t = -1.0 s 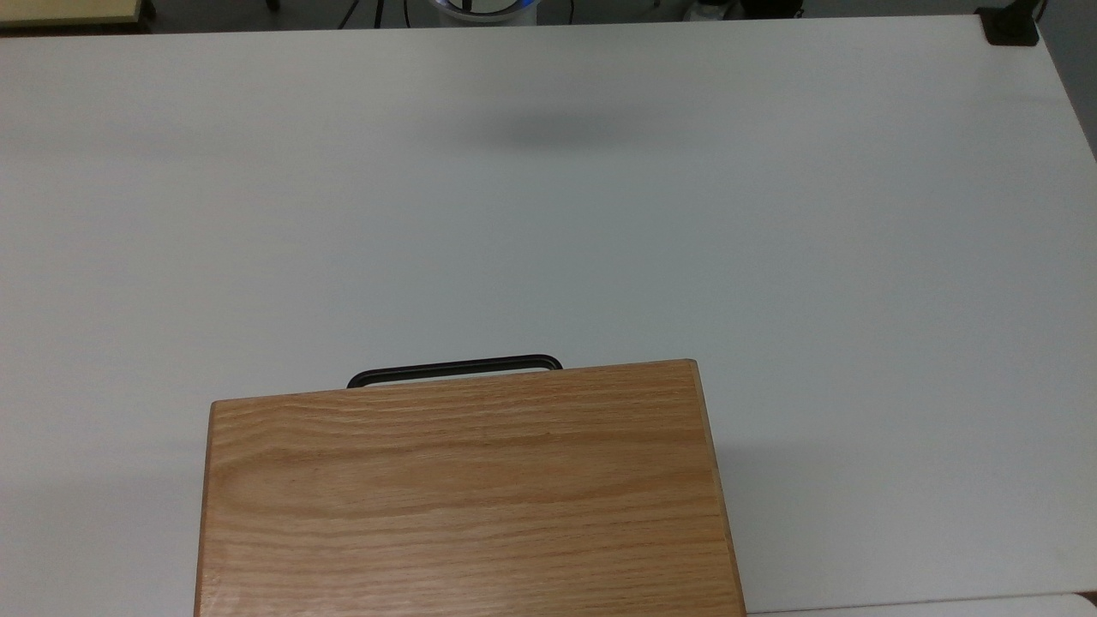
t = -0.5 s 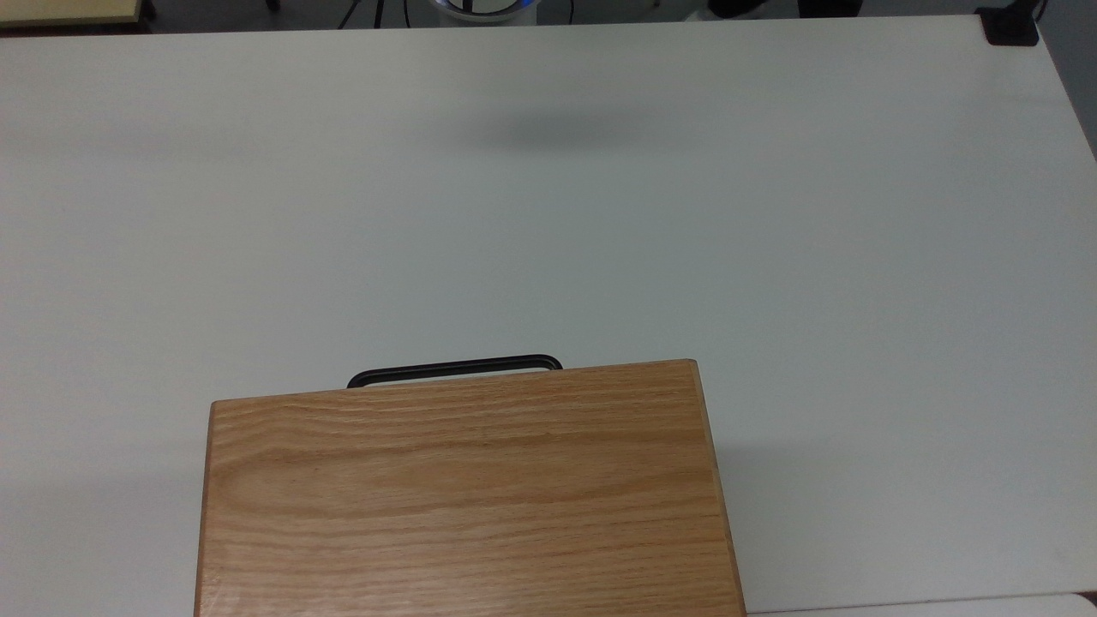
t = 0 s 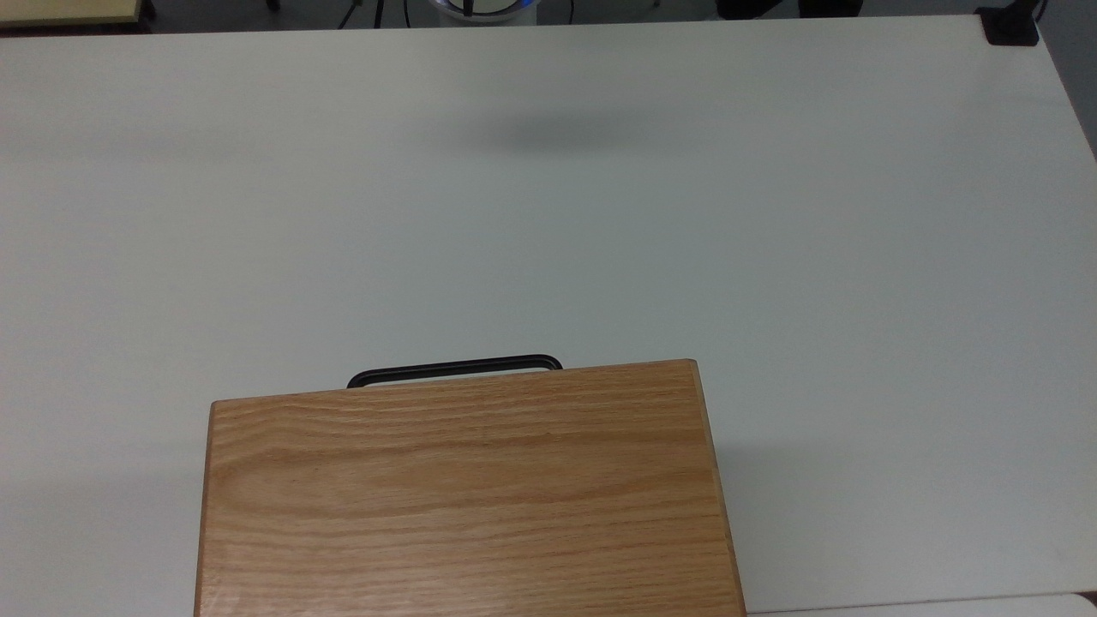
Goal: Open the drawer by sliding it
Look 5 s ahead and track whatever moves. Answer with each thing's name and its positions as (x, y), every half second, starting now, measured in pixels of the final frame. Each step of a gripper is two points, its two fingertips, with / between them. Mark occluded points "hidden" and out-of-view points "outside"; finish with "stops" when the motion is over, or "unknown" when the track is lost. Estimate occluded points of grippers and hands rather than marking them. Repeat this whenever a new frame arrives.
wooden drawer with black handle: (471, 545) (471, 545) (471, 545) (471, 545) (471, 545) (469, 515) (463, 441) (457, 367) (453, 307) (454, 278) (454, 271)
gripper: outside/(466, 8) (407, 84)/(484, 120) (431, 226)/(461, 274) (428, 322)/(439, 352) (428, 356)/(436, 383) (431, 371)/(433, 380) (425, 298)/(431, 308) (416, 194)/(423, 204) (413, 142)/(421, 152) (394, 98)/(417, 124) (369, 5)/(433, 49)

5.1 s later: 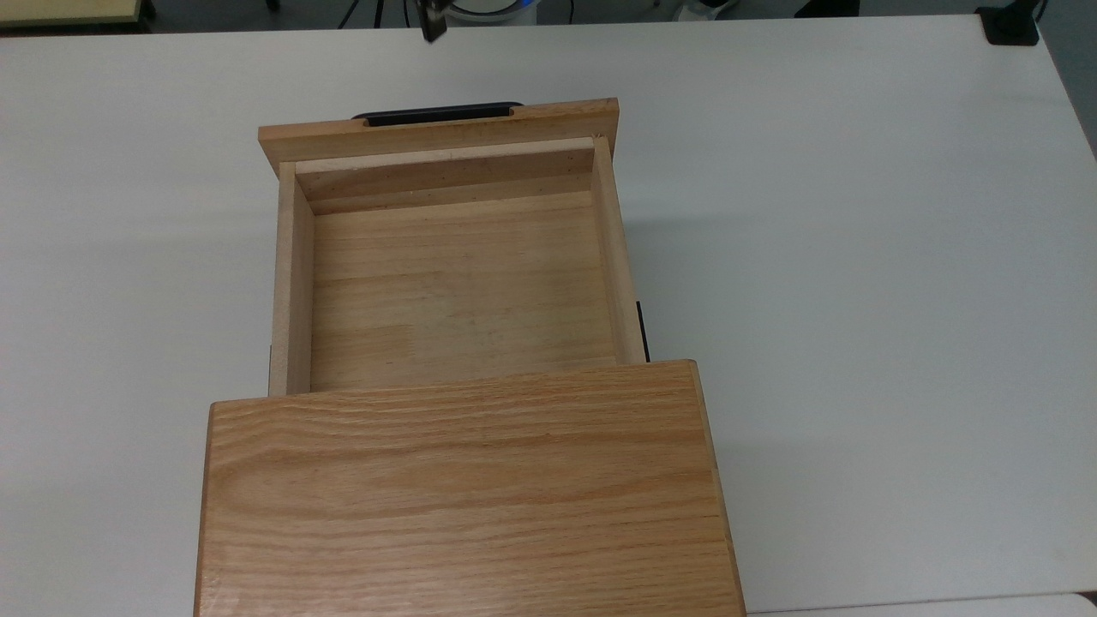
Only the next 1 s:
gripper: outside/(435, 31) outside outside

